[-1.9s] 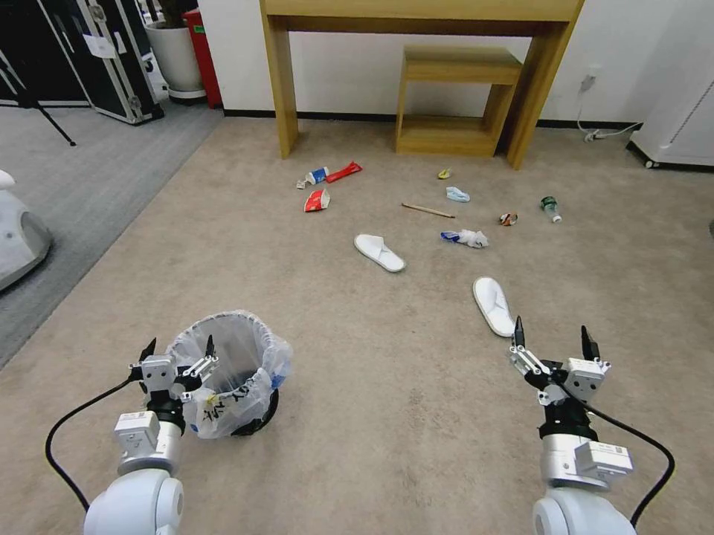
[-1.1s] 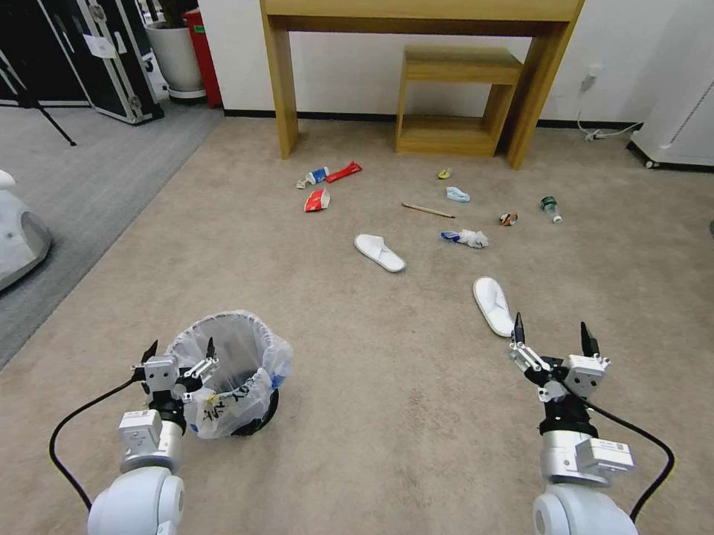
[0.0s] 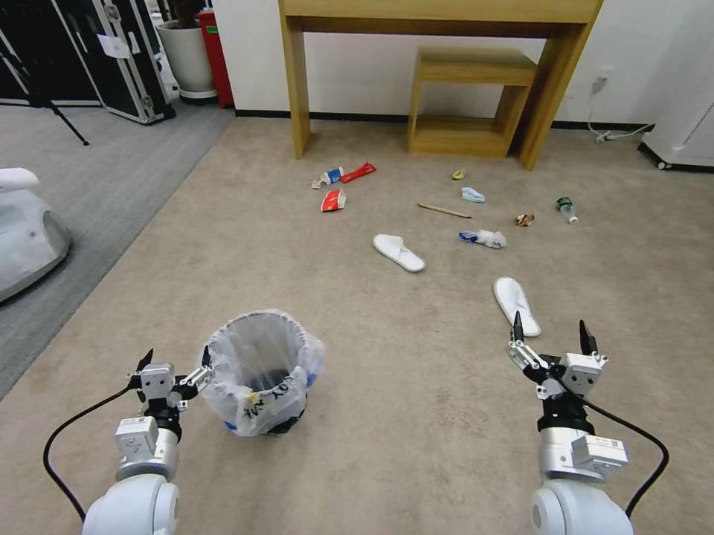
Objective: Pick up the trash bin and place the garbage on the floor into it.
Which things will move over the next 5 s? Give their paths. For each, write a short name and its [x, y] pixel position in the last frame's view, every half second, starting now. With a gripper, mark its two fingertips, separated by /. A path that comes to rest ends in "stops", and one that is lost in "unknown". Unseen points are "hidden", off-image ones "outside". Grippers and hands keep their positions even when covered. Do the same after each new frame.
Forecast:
trash bin with plastic liner: [262, 373] [260, 373] [257, 385] [254, 398] [253, 403] [253, 404] [251, 415] stops
white slipper: [517, 307] [517, 307] [520, 314] [523, 321] [524, 324] [524, 325] [527, 332] stops
white slipper: [398, 253] [398, 253] [399, 258] [400, 262] [400, 264] [400, 265] [401, 270] stops
robot's left gripper: [153, 355]/[209, 350] [155, 356]/[211, 351] [155, 357]/[211, 352] [155, 358]/[211, 353] [157, 360]/[212, 355] [158, 360]/[213, 355] [156, 362]/[211, 358] [155, 396]/[208, 389] [180, 419]/[229, 412] [178, 415]/[225, 409] [174, 411]/[221, 407]

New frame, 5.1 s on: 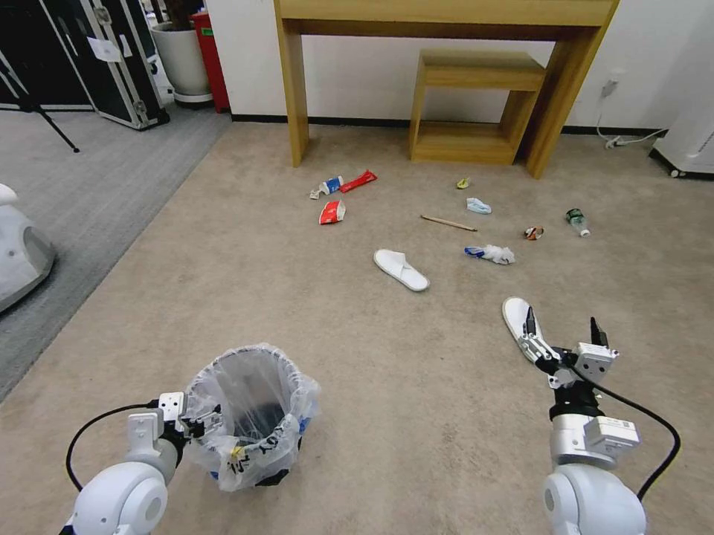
trash bin with plastic liner: [250, 418] [250, 418] [249, 419] [253, 421] [245, 415] [236, 409] [239, 410] [246, 411] [242, 411] stops
white slipper: [528, 333] [528, 333] [528, 333] [528, 333] [528, 333] [528, 333] [528, 333] [528, 333] [528, 334] [533, 344] [543, 368]
white slipper: [402, 271] [402, 271] [402, 271] [402, 271] [402, 271] [402, 271] [402, 271] [402, 271] [402, 271] [403, 278] [405, 295]
robot's left gripper: [173, 412]/[220, 408] [172, 403]/[218, 401] [182, 406]/[218, 404] [198, 406]/[207, 406] [193, 393]/[194, 393] [185, 376]/[187, 376] [190, 383]/[191, 383] stops

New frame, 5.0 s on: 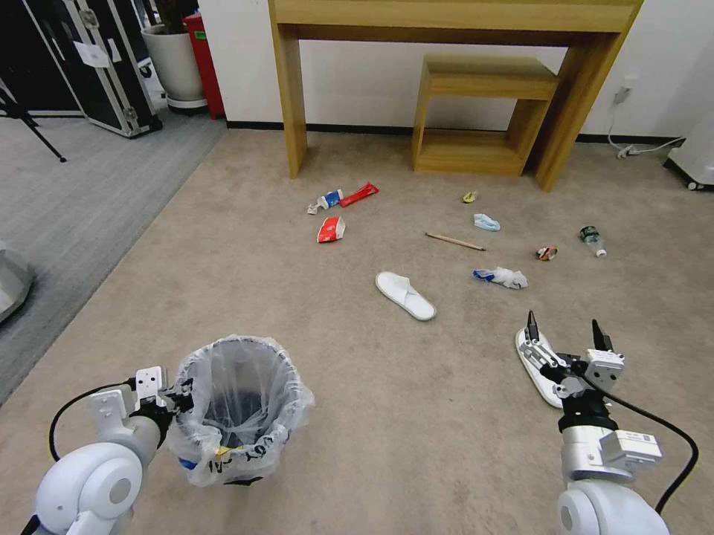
white slipper: [543, 368] [554, 398] [567, 420] [579, 446] hidden hidden hidden hidden [541, 490] stops
white slipper: [405, 295] [407, 314] [411, 332] [414, 350] [416, 370] [418, 378] [400, 378] [382, 379] [371, 379] stops

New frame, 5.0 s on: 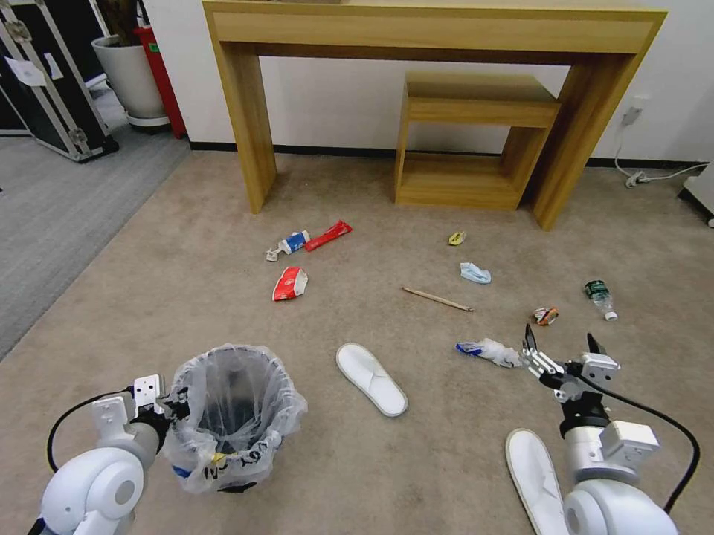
trash bin with plastic liner: [234, 418] [234, 418] [233, 417] [232, 417] [233, 415] [232, 415] [233, 415] [238, 414] [252, 404] stops
white slipper: [541, 490] [541, 490] [541, 490] [541, 490] [541, 490] [533, 478] [518, 446] [479, 328] [431, 248] [337, 248] [252, 296]
robot's left gripper: [185, 390]/[186, 390] [184, 392]/[185, 392] [181, 394]/[182, 394] [179, 396]/[180, 396] [179, 397]/[180, 397] [179, 398]/[180, 398] [179, 398]/[180, 398] [187, 398]/[188, 398] [199, 382]/[200, 382] stops
robot's right gripper: [591, 337]/[529, 327] [582, 399]/[528, 386] [578, 456]/[528, 447] [578, 476]/[530, 466] [548, 479]/[515, 472] [536, 477]/[527, 475] [519, 438]/[519, 438] [485, 309]/[484, 309] [445, 251]/[444, 251] [337, 260]/[337, 260] [250, 299]/[250, 299]

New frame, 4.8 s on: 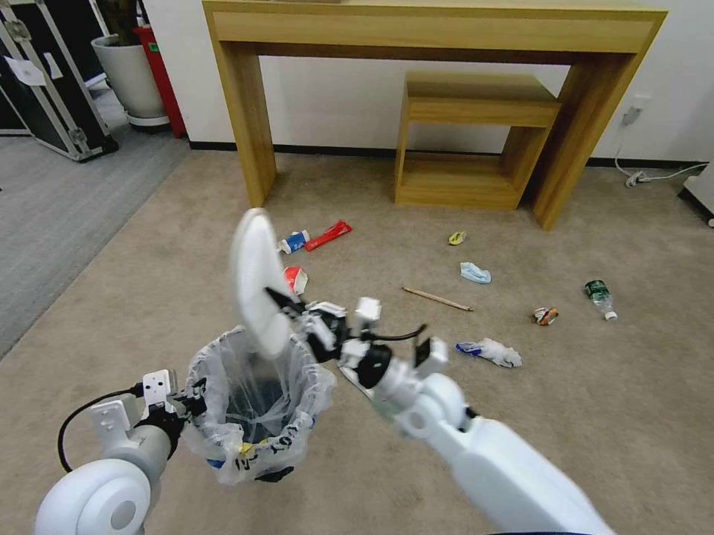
trash bin with plastic liner: [258, 403] [254, 403] [252, 401] [250, 399] [245, 404] [243, 409] [243, 409] [237, 406] stops
white slipper: [262, 283] [236, 317] [226, 341] [236, 390] [236, 411] [235, 419] [234, 418] [229, 415] stops
white slipper: [371, 379] [371, 379] [371, 379] [371, 379] [371, 379] [371, 379] [371, 379] [371, 379] [371, 379] [387, 379] [397, 387]
robot's left gripper: [205, 382]/[206, 382] [202, 381]/[203, 381] [201, 381]/[202, 381] [199, 380]/[200, 380] [196, 382]/[196, 382] [191, 392]/[191, 391] [189, 392]/[190, 392] [182, 387]/[182, 387] stops
robot's right gripper: [283, 286]/[282, 286] [242, 323]/[242, 323] [234, 347]/[234, 347] [247, 352]/[239, 365] [289, 319]/[266, 351] [401, 257]/[367, 275] [527, 260]/[481, 265] [570, 288]/[521, 287] [556, 305]/[508, 301] [548, 309]/[500, 306] [545, 310]/[498, 308]

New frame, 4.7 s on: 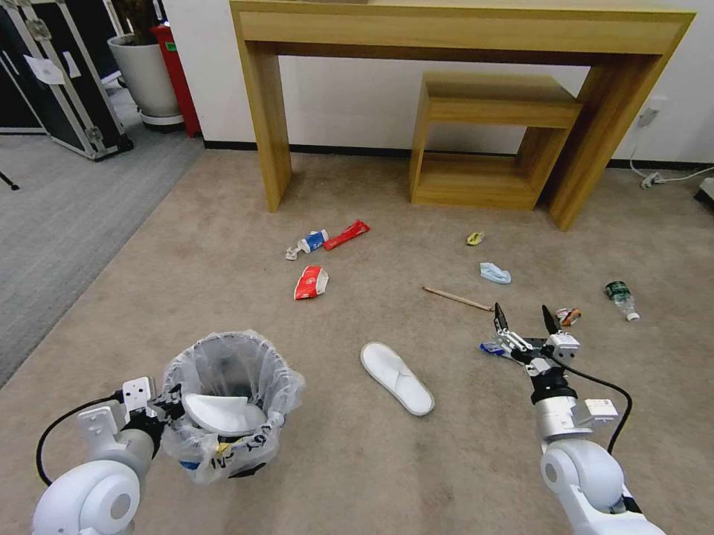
white slipper: [397, 379] [397, 392] [396, 405] stops
robot's right gripper: [545, 309]/[498, 306] [545, 311]/[497, 310] [544, 310]/[496, 309] [544, 309]/[496, 308] [540, 310]/[493, 310] [500, 325]/[459, 324] [447, 379]/[411, 384] [417, 386]/[385, 397] [397, 380]/[366, 392] [398, 384]/[369, 395] [391, 389]/[376, 395]

